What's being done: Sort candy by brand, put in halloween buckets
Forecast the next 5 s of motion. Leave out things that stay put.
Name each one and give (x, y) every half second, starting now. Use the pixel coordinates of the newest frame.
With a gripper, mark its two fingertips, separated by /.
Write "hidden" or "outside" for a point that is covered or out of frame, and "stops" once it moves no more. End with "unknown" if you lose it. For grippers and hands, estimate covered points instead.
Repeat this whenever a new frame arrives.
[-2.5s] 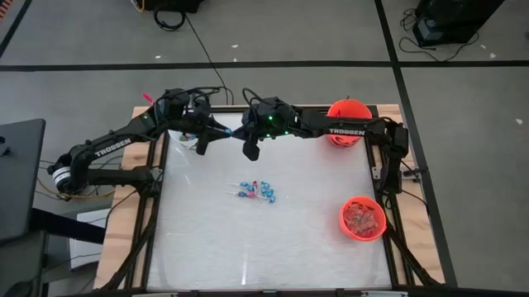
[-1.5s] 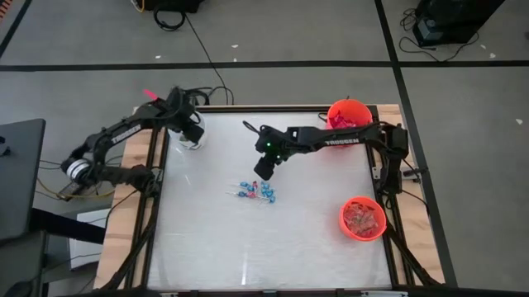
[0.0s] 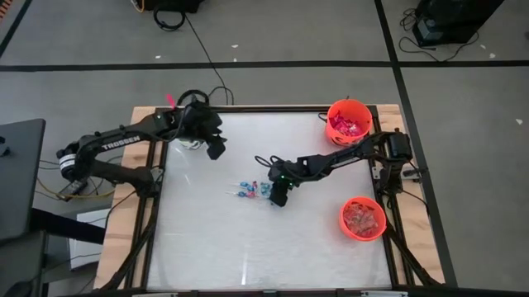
blue lollipop: (265, 186) (258, 168) (251, 152) (248, 147) (247, 146) (246, 145) hidden hidden hidden hidden hidden
robot's left gripper: (221, 132)/(226, 140) (235, 142)/(238, 151) (247, 146)/(248, 155) (248, 143)/(249, 152) (250, 144)/(250, 153) (249, 143)/(250, 147) (198, 117)/(202, 120) (184, 121)/(188, 123) (180, 120)/(191, 126) (186, 113)/(195, 120) (194, 123)/(203, 131)
robot's right gripper: (272, 191)/(275, 185) (269, 180)/(269, 180) (256, 155)/(256, 155) (253, 150)/(253, 150) (251, 150)/(252, 150) (251, 150)/(252, 149) (260, 165)/(264, 160) (262, 175)/(265, 169) (256, 190)/(258, 183) (254, 189)/(255, 180) (252, 180)/(254, 171)

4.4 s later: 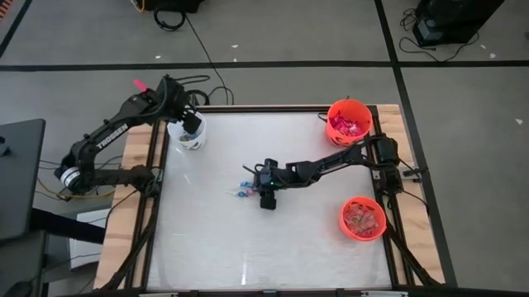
dark pink lollipop: hidden (251, 179) (252, 178) (252, 177) (251, 177) (250, 177) (249, 177) (248, 177) (248, 177) (247, 175) (243, 167)
robot's left gripper: (184, 111)/(194, 118) (192, 120)/(201, 129) (200, 125)/(208, 135) (204, 131)/(211, 141) (207, 130)/(213, 140) (207, 130)/(213, 140) (212, 137)/(216, 146) (213, 138)/(217, 148) (220, 136)/(222, 147) (220, 139)/(222, 150) (222, 143)/(223, 154)
robot's right gripper: (255, 191)/(256, 182) (251, 182)/(253, 173) (255, 181)/(256, 174) (254, 178)/(254, 178) (251, 175)/(251, 167) (250, 182)/(250, 171) (249, 177)/(248, 175) (247, 171)/(247, 171) (249, 173)/(250, 168) (249, 180)/(250, 174) (245, 169)/(245, 169)

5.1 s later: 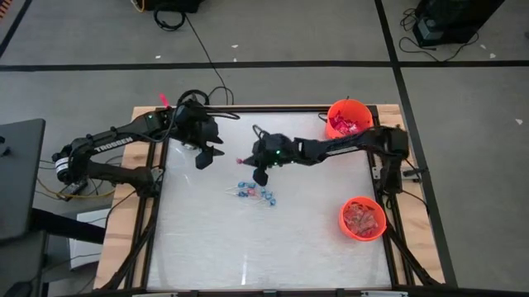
dark pink lollipop: (241, 162) (241, 149) (237, 147) (236, 146) (236, 137) hidden hidden (196, 130) hidden hidden hidden
blue lollipop: (250, 186) (250, 186) (250, 186) (250, 186) (250, 186) (250, 186) (250, 186) (250, 186) (250, 182) (243, 171) (240, 150)
robot's left gripper: (223, 143)/(224, 153) (238, 138)/(238, 156) (240, 141)/(239, 154) (238, 144)/(238, 150) (234, 140)/(235, 143) (191, 114)/(193, 116) (181, 117)/(185, 120) (181, 112)/(190, 118) (193, 123)/(199, 130) (218, 142)/(220, 151) (235, 142)/(234, 154)
robot's right gripper: (244, 164)/(244, 164) (244, 150)/(244, 150) (240, 148)/(240, 148) (240, 147)/(240, 147) (240, 146)/(240, 145) (251, 156)/(255, 150) (251, 177)/(254, 171) (251, 188)/(254, 181) (254, 186)/(254, 185) (249, 176)/(249, 176) (239, 150)/(239, 150)

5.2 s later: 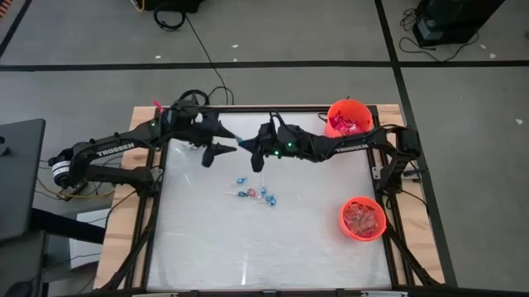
blue lollipop: (239, 140) (239, 140) (238, 140) hidden hidden (193, 130) (193, 130) (193, 130) hidden hidden hidden
blue lollipop: (240, 181) (240, 181) (240, 181) (240, 181) (240, 181) (240, 181) (240, 182) (235, 164) (234, 152) (233, 144) (231, 140)
robot's left gripper: (237, 139)/(236, 150) (243, 138)/(243, 146) (244, 137)/(244, 143) (232, 119)/(233, 123) (193, 116)/(196, 118) (182, 114)/(192, 120) (182, 101)/(193, 107) (198, 106)/(206, 113) (218, 123)/(221, 132) (229, 136)/(231, 145) (234, 135)/(237, 144)
robot's right gripper: (239, 144)/(239, 144) (238, 144)/(238, 144) (238, 144)/(238, 144) (243, 159)/(245, 154) (242, 181)/(245, 173) (246, 185)/(247, 174) (245, 182)/(245, 177) (240, 168)/(240, 168) (240, 146)/(240, 146) (239, 140)/(239, 140) (235, 136)/(235, 136)

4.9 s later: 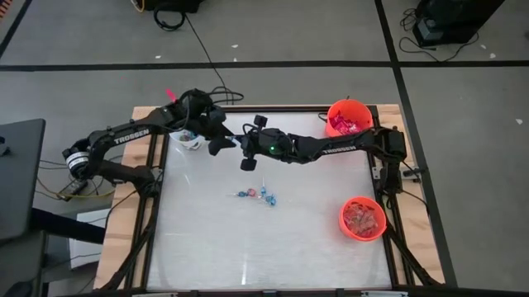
blue lollipop: (231, 140) (231, 141) hidden hidden (195, 135) hidden hidden hidden hidden hidden (195, 135)
light pink lollipop: (252, 193) (252, 193) (252, 193) (252, 193) (251, 192) (250, 184) (239, 163) (236, 155) (236, 153) (220, 136) hidden
robot's left gripper: (233, 136)/(236, 146) (235, 138)/(236, 142) (211, 126)/(213, 129) (184, 124)/(190, 129) (187, 115)/(196, 123) (207, 126)/(213, 135) (223, 142)/(224, 153) (235, 147)/(235, 159) (237, 150)/(237, 156) (229, 139)/(231, 144) (186, 114)/(191, 118)
robot's right gripper: (235, 136)/(235, 136) (235, 138)/(235, 138) (241, 153)/(245, 146) (245, 179)/(250, 170) (249, 197)/(253, 187) (254, 191)/(254, 189) (240, 167)/(241, 166) (236, 157)/(237, 156) (237, 157)/(237, 156) (240, 166)/(243, 158) (246, 182)/(251, 170)

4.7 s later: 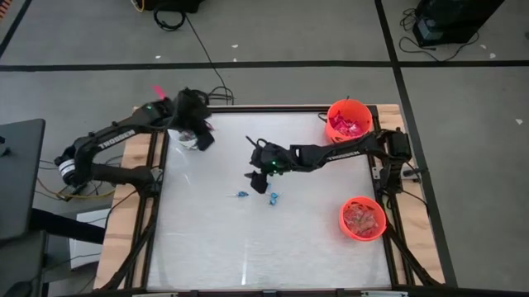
dark blue lollipop: (241, 194) (241, 194) (241, 194) (241, 194) (237, 188) (228, 173) (222, 162) (222, 162) (222, 166) (220, 171) (222, 171)
robot's left gripper: (211, 126)/(214, 131) (179, 119)/(184, 123) (176, 120)/(188, 127) (189, 122)/(198, 131) (197, 130)/(204, 140) (213, 136)/(216, 150) (223, 154)/(221, 169) (222, 157)/(222, 162) (222, 160)/(222, 160) (219, 145)/(219, 145) (211, 133)/(211, 135)
robot's right gripper: (245, 175)/(249, 164) (246, 182)/(250, 170) (251, 198)/(253, 185) (244, 199)/(244, 189) (242, 196)/(241, 189) (232, 179)/(232, 176) (225, 163)/(225, 163) (225, 163)/(225, 163) (225, 163)/(225, 163) (224, 165)/(226, 160) (230, 168)/(232, 162)

